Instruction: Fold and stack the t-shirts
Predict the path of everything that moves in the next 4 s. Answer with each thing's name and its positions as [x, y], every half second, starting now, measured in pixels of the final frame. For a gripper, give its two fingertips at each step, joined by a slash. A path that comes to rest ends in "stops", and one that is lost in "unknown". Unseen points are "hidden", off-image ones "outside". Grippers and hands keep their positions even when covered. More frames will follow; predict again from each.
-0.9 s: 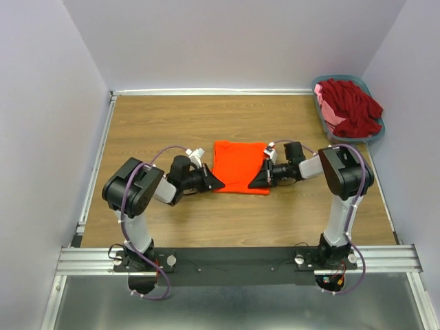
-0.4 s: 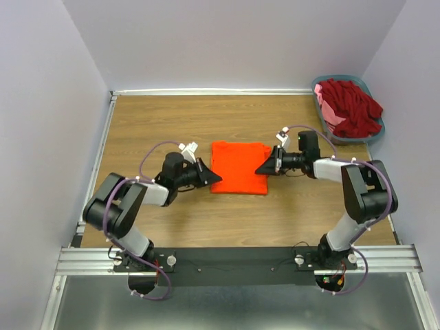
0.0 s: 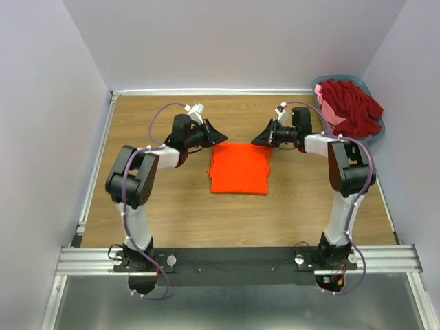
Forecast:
folded orange t-shirt: [239, 168] [239, 168] [239, 168] [240, 168] [289, 172] [328, 173] [346, 172] [352, 172] [352, 172]
robot's left gripper: [226, 137]/[227, 137] [220, 149]/[222, 148] [177, 137]/[196, 134] [151, 151]/[173, 145] [144, 146]/[166, 141] [141, 144]/[164, 138] [140, 145]/[163, 139] [141, 146]/[164, 140] [104, 141]/[130, 129]
robot's right gripper: [252, 143]/[252, 143] [258, 149]/[259, 150] [264, 156]/[277, 161] [258, 169]/[266, 171] [310, 172]/[310, 172] [357, 177]/[357, 177] [377, 168]/[377, 168] [372, 159]/[392, 161] [400, 136]/[426, 159]

